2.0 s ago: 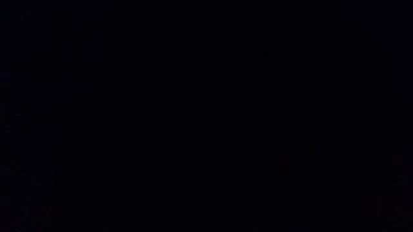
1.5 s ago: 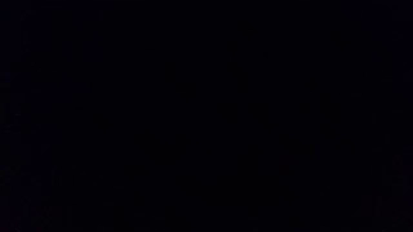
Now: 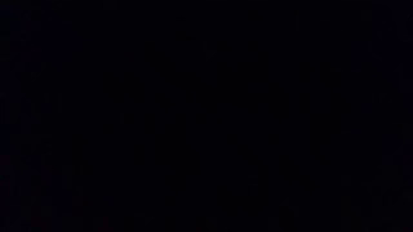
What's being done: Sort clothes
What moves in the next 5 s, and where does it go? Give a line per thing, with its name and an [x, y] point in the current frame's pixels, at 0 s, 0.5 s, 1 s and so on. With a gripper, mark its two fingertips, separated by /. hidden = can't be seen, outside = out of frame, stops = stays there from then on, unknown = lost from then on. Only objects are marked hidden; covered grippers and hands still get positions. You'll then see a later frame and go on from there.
blue-gray denim garment: hidden hidden hidden hidden hidden [255, 93] [237, 46] [204, 25] [203, 35] hidden hidden
white mesh fabric: hidden hidden hidden hidden hidden [103, 169] [113, 173] [116, 175] stops

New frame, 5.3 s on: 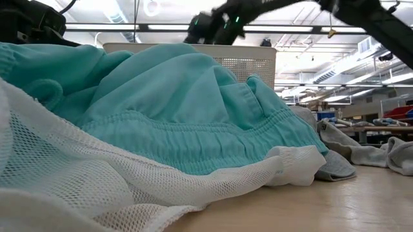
turquoise shorts: [150, 113] [150, 113] [150, 113] [150, 113] [150, 113] [151, 113] [160, 106] [191, 70] [222, 33] [189, 20] [190, 41]
white mesh fabric: [116, 175] [116, 175] [116, 175] [116, 175] [116, 175] [116, 176] [127, 170] [208, 109] [288, 48] [253, 32] hidden
left gripper: [92, 49]/[88, 54] [93, 48]/[90, 53] [97, 37]/[93, 39] [102, 19]/[101, 22] [134, 14]/[137, 29] [160, 71]/[167, 80] [196, 63]/[203, 66] outside outside outside outside
right gripper: [178, 57]/[192, 64] [227, 15]/[232, 15] outside outside [361, 14]/[365, 16] outside outside outside [381, 0]/[387, 30] [361, 9]/[371, 37] [346, 16]/[359, 41]

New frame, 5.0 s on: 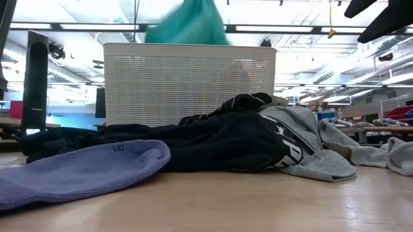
turquoise shorts: [190, 42] hidden hidden [187, 68] hidden hidden hidden hidden hidden hidden hidden
black striped sock: [232, 108] [232, 108] [232, 108] [232, 108] [232, 108] [232, 109] [223, 94] [190, 13] [208, 31] hidden hidden
gray-beige sock: [271, 104] [271, 104] [271, 104] [271, 104] [271, 104] [270, 105] [261, 89] [224, 10] [230, 36] hidden hidden
left gripper: outside [178, 72]/[179, 75] [188, 60]/[172, 69] [187, 23]/[177, 35] outside [129, 9]/[128, 12] [113, 16]/[111, 21] [105, 24]/[106, 38] [111, 48]/[111, 63] [127, 97]/[125, 105] [127, 139]/[119, 143]
right gripper: [345, 16]/[358, 41] [340, 11]/[355, 39] [338, 5]/[352, 35] [324, 8]/[337, 37] [270, 31]/[278, 49] [238, 71]/[246, 82] [226, 117]/[237, 124] outside [210, 17]/[223, 19] [212, 8]/[221, 19] outside

